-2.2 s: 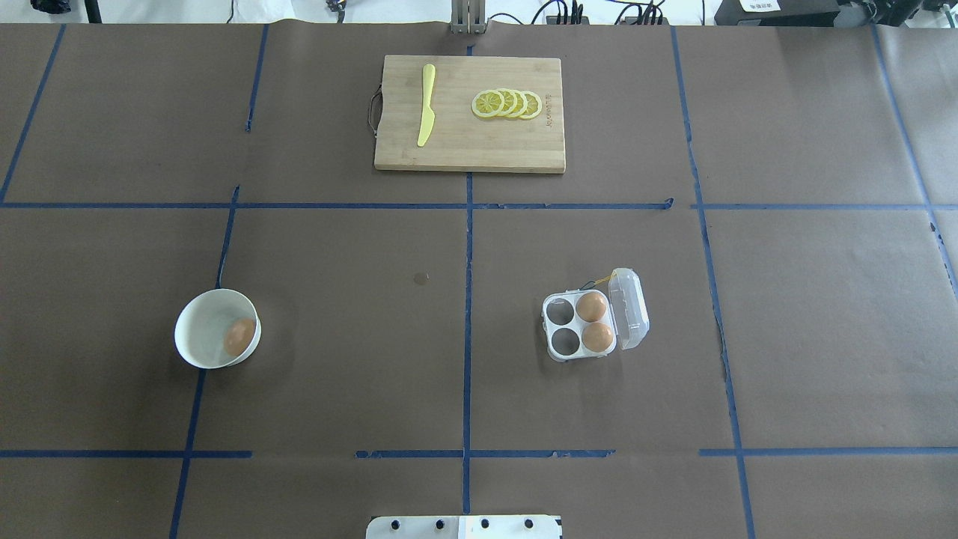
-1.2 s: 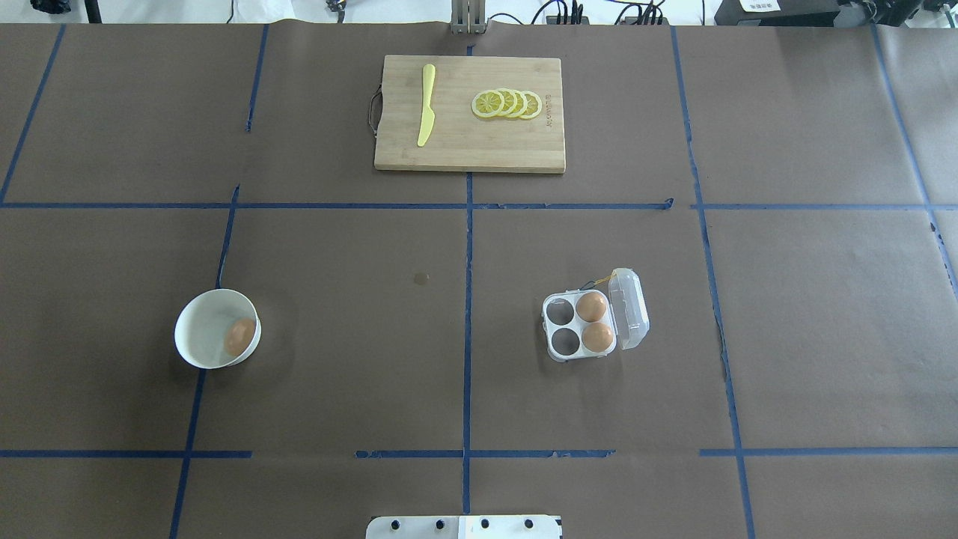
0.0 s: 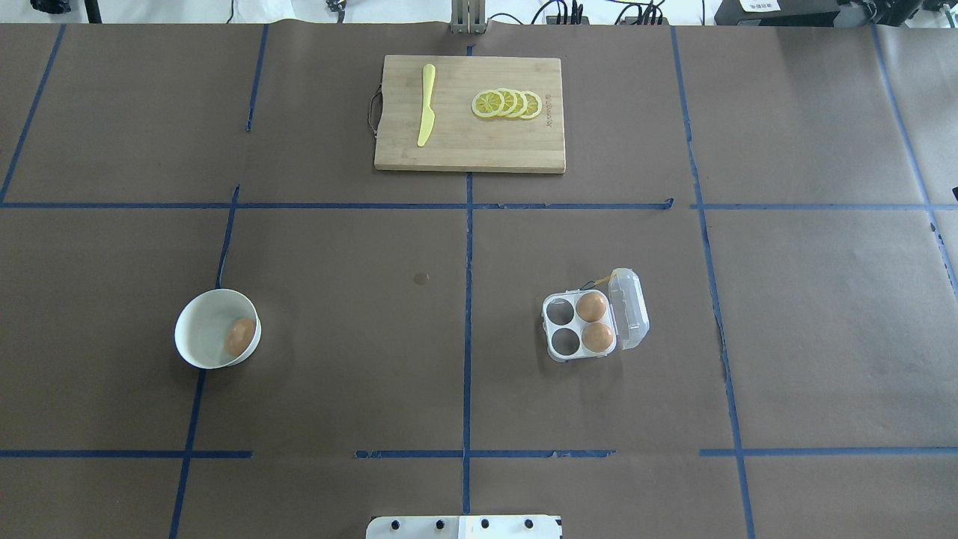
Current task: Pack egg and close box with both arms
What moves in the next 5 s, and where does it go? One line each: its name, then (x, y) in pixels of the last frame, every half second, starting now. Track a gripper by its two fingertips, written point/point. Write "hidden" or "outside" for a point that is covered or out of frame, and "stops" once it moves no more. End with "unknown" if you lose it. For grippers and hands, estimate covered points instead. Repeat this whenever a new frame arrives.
robot's left gripper: outside (43, 176)/(88, 205) (149, 253)/(195, 262) (191, 289)/(229, 291) (207, 310)/(244, 313) (212, 316)/(248, 322) (210, 317)/(246, 325) (210, 322)/(246, 331) (213, 330)/(249, 340) (216, 333)/(249, 342) (222, 328)/(247, 336)

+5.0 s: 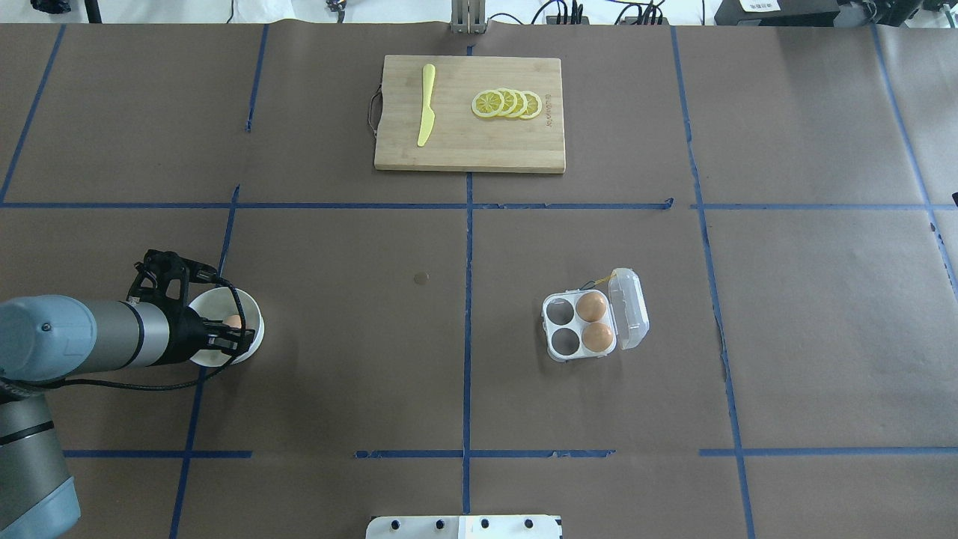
brown egg: (232, 328) (252, 297) (346, 285) (447, 276) (525, 280) (569, 302) (574, 317) (571, 329) (567, 341) stops
robot's left gripper: (222, 329)/(247, 337) (235, 298)/(260, 309) (359, 247)/(383, 260) (447, 252)/(467, 272) (523, 270)/(541, 295) (561, 291)/(579, 316) (568, 307)/(585, 331) (564, 309)/(586, 339) (556, 294)/(590, 343) (529, 252)/(564, 300) (393, 175)/(430, 219)

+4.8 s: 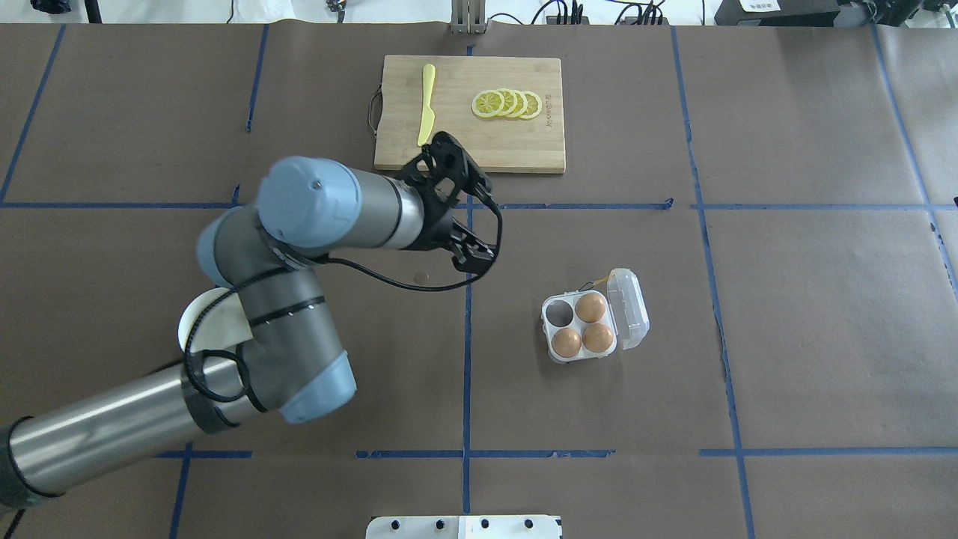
robot's left gripper: (456, 207)/(492, 252) (275, 116)/(312, 161) (71, 81)/(121, 122) outside outside outside outside outside outside stops
robot's right gripper: (949, 207)/outside (954, 215)/outside (957, 225)/outside (956, 224)/outside (955, 220)/outside (949, 213)/outside (886, 216)/(937, 209) (784, 272)/(793, 271) (651, 299)/(651, 299) (578, 306)/(578, 306) (623, 282)/(623, 282)

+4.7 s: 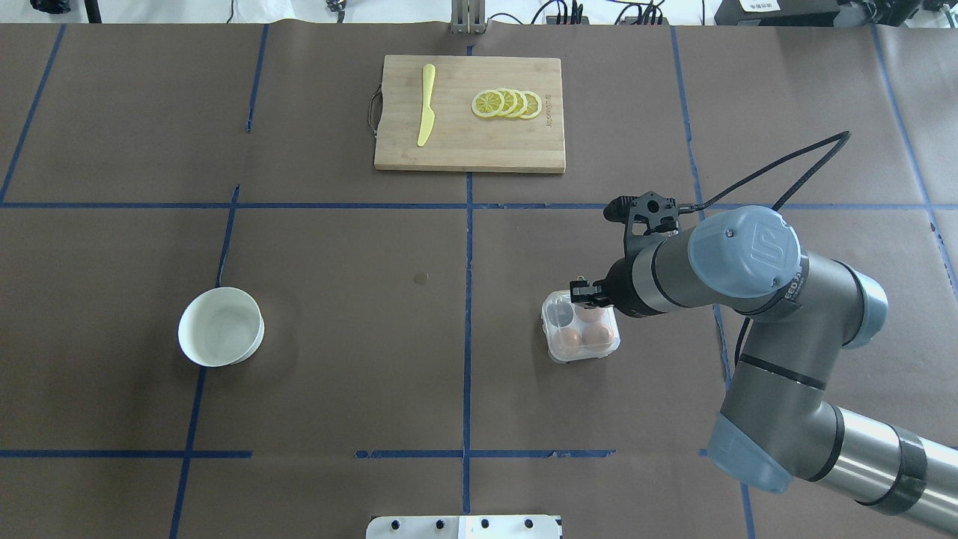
robot's right gripper: (585, 302)/(585, 302) (655, 270)/(655, 270) (808, 237)/(808, 237) (954, 240)/outside outside outside outside outside stops

